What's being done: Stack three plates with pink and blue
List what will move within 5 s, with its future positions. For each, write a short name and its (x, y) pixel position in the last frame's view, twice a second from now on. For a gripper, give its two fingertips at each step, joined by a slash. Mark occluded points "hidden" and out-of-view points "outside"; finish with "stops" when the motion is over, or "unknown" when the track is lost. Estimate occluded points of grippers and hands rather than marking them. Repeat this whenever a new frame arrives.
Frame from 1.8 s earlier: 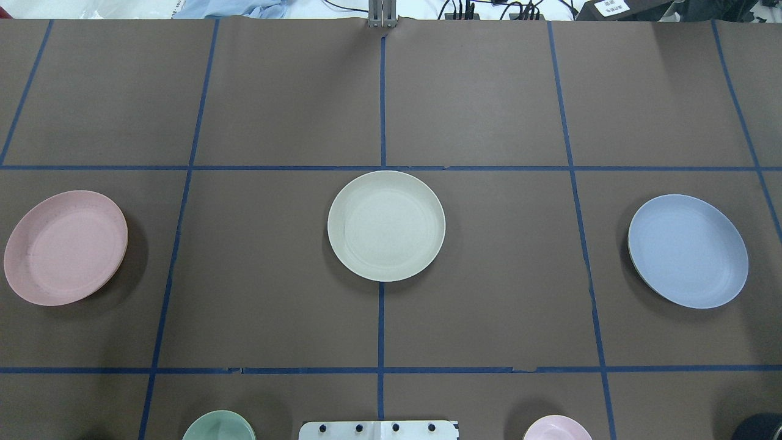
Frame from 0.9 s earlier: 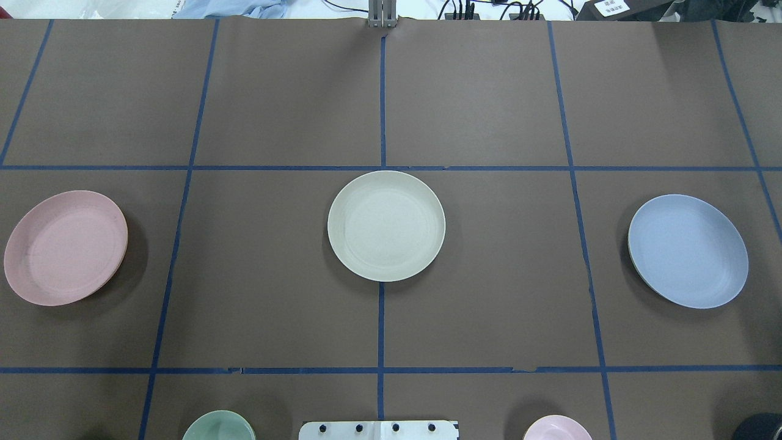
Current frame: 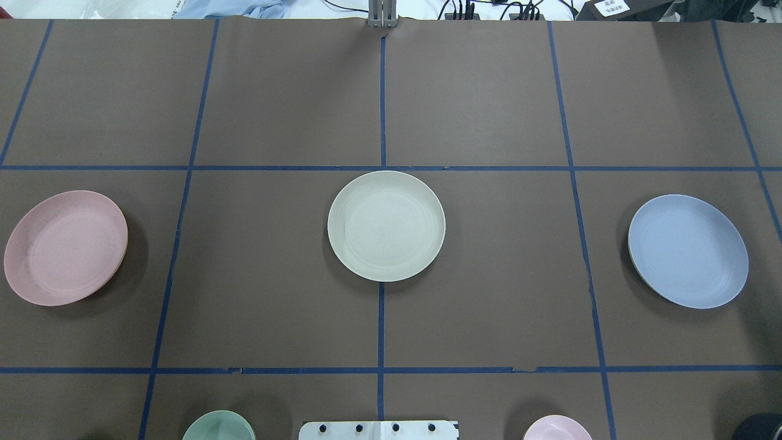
pink plate: (66, 248) (66, 248) (66, 248) (66, 248) (66, 248) (72, 261) (81, 245) (179, 209) (306, 176) (376, 184) (390, 196)
robot's left gripper: outside outside outside outside/(8, 222) (6, 232)/(32, 240) (24, 244)/(26, 245) (32, 226)/(33, 226) (91, 170)/(93, 170) (247, 173)/(249, 173) (323, 187)/(325, 187) (333, 198)/(335, 197)
robot's right gripper: outside (761, 147)/outside (710, 160)/(754, 153) stops

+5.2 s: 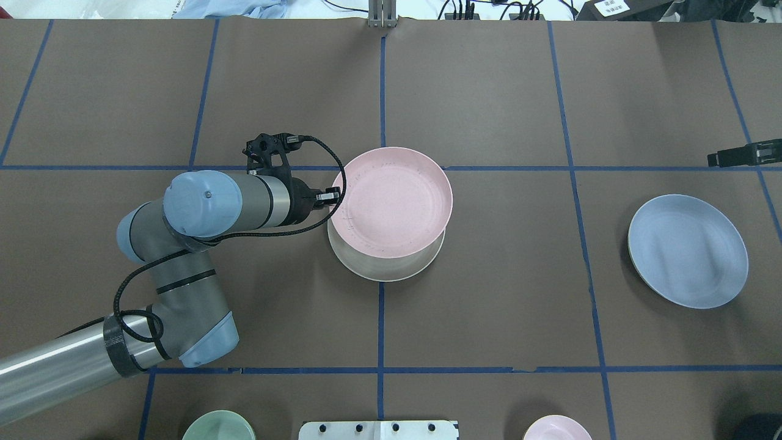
pink plate: (391, 202) (389, 212) (389, 220) stops
blue plate: (688, 251) (688, 251) (688, 251) (688, 251) (688, 251) (688, 251) (688, 251) (686, 251) (673, 251) (631, 237) (534, 190)
robot's left gripper: (332, 202)/(334, 202) (330, 207)/(332, 207) (332, 213)/(334, 213) (323, 214)/(342, 213) (272, 196)/(315, 202) (119, 112)/(161, 139) outside outside outside outside outside
robot's right gripper: (707, 161)/(750, 154) (707, 161)/(750, 154) (707, 161)/(750, 154) (707, 161)/(750, 154) (708, 167)/(751, 162) (726, 212)/(768, 207) (724, 246)/(764, 241) (728, 258)/(755, 254) (730, 253)/(733, 252) (686, 227)/(688, 227) (593, 177)/(595, 177)

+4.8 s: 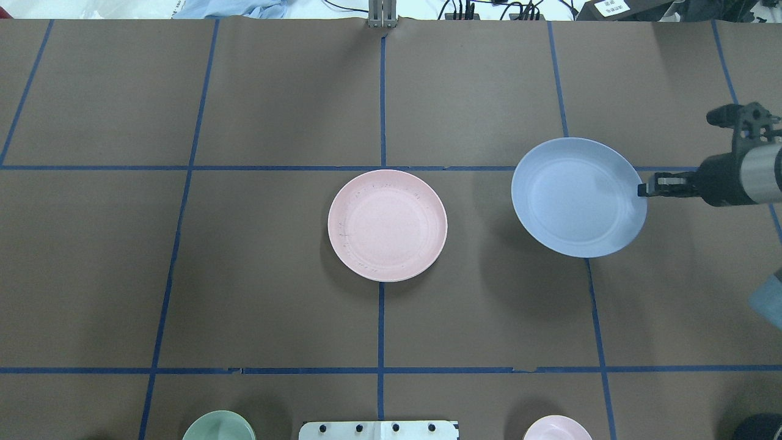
blue plate: (579, 197) (451, 177) (396, 204) (386, 220) stops
robot's right gripper: (633, 192)/(635, 192) (509, 174)/(511, 175) (445, 210)/(447, 210) (441, 219)/(445, 219) (436, 209)/(475, 215) (491, 161)/(540, 162) (622, 102)/(675, 93) outside outside outside outside

